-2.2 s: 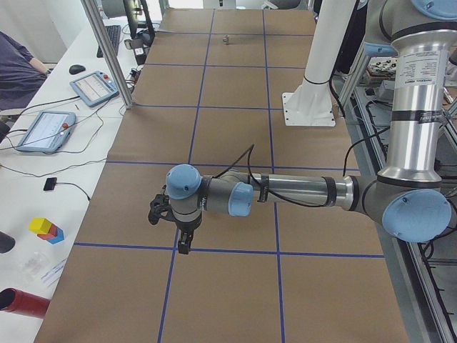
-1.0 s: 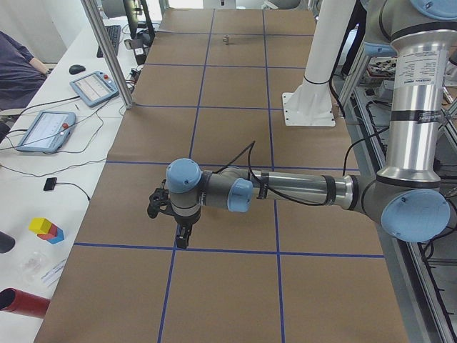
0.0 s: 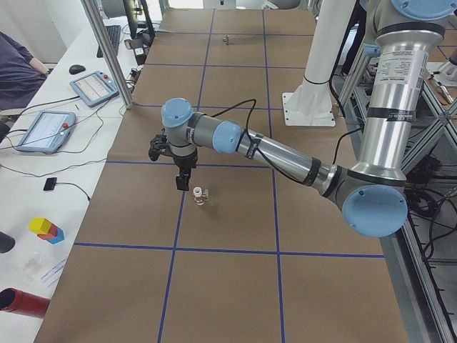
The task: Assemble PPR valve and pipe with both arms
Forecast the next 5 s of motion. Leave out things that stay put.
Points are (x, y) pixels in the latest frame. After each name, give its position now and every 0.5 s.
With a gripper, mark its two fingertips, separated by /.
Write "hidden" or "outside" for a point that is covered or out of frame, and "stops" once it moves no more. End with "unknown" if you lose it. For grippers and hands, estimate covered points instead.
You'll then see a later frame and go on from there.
white and brass PPR valve: (200, 196) (200, 196) (200, 196) (200, 196) (200, 196) (198, 187) (196, 177) (199, 145) (202, 111) (205, 93) (208, 96)
robot's left gripper: (186, 190)/(193, 169) (191, 189)/(194, 170) (193, 196)/(196, 178) (196, 200)/(199, 182) (199, 201)/(201, 185) (200, 198)/(201, 190) (196, 180)/(197, 173) (197, 134)/(197, 128) (202, 100)/(202, 94) (205, 94)/(205, 89) (209, 98)/(210, 93)

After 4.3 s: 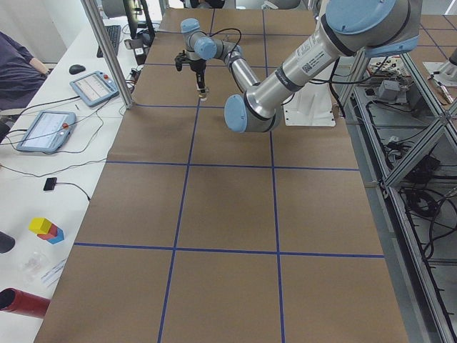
white and brass PPR valve: (204, 92) (207, 95) (210, 97) (212, 99) stops
robot's left gripper: (203, 93)/(204, 88) (208, 97)/(208, 92) (211, 99)/(211, 94) (213, 100)/(213, 95) (213, 101)/(213, 96) (212, 103)/(213, 94) (208, 96)/(209, 85) (201, 86)/(202, 73) stops
robot's right gripper: (223, 7)/(223, 1) (223, 7)/(222, 2) (222, 7)/(221, 2) (222, 6)/(221, 2) (222, 5)/(221, 1) (222, 6)/(221, 1) (223, 6)/(221, 1) (226, 11)/(223, 7) (230, 25)/(226, 20) (230, 34)/(225, 30) (230, 38)/(226, 34)

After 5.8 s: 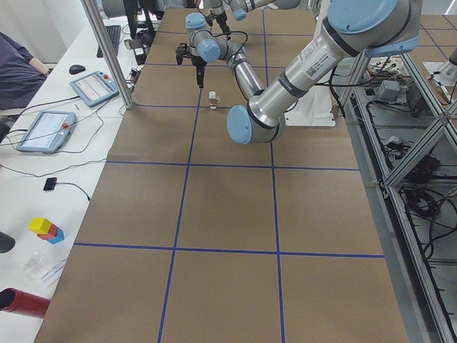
small metal pipe fitting: (226, 39) (226, 39) (226, 39) (225, 39) (225, 38) (218, 35) (206, 31) (202, 41) (204, 58) (206, 75) (207, 83)
robot's left gripper: (201, 88)/(202, 75) (202, 88)/(203, 75) (202, 88)/(203, 75) (202, 88)/(203, 75) (202, 88)/(203, 75) (202, 88)/(203, 76) (194, 103)/(197, 90) (177, 132)/(185, 119) (172, 152)/(181, 137) (171, 156)/(180, 141) (172, 158)/(181, 143)
robot's right gripper: (230, 41)/(226, 37) (229, 41)/(226, 37) (229, 42)/(226, 38) (229, 42)/(226, 39) (228, 42)/(226, 40) (221, 38)/(220, 36) (207, 30)/(206, 28) (201, 39)/(202, 37) (204, 59)/(205, 56) (203, 78)/(205, 75) (207, 84)/(210, 81)

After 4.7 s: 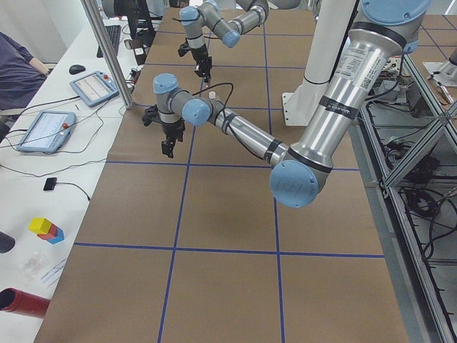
small metal pipe fitting: (206, 81) (207, 84) (208, 86) (209, 87) (210, 88) stops
robot's right gripper: (205, 81)/(208, 79) (208, 85)/(210, 82) (207, 86)/(209, 83) (207, 87)/(210, 85) (208, 89)/(211, 86) (209, 89)/(211, 86) (208, 89)/(210, 86) (209, 89)/(211, 87) (209, 90)/(211, 87) (209, 91)/(211, 88) (206, 92)/(213, 83)

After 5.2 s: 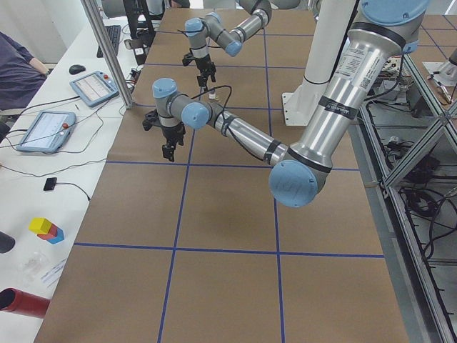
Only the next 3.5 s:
robot's left gripper: (172, 160)/(181, 146) (165, 173)/(176, 158) (163, 207)/(176, 189) (177, 238)/(190, 217) (184, 249)/(197, 227) (185, 253)/(197, 231) stops
robot's right gripper: (204, 90)/(212, 82) (197, 63)/(204, 56) (203, 30)/(203, 23) (213, 17)/(212, 10) (217, 13)/(216, 7) (223, 12)/(222, 7) stops

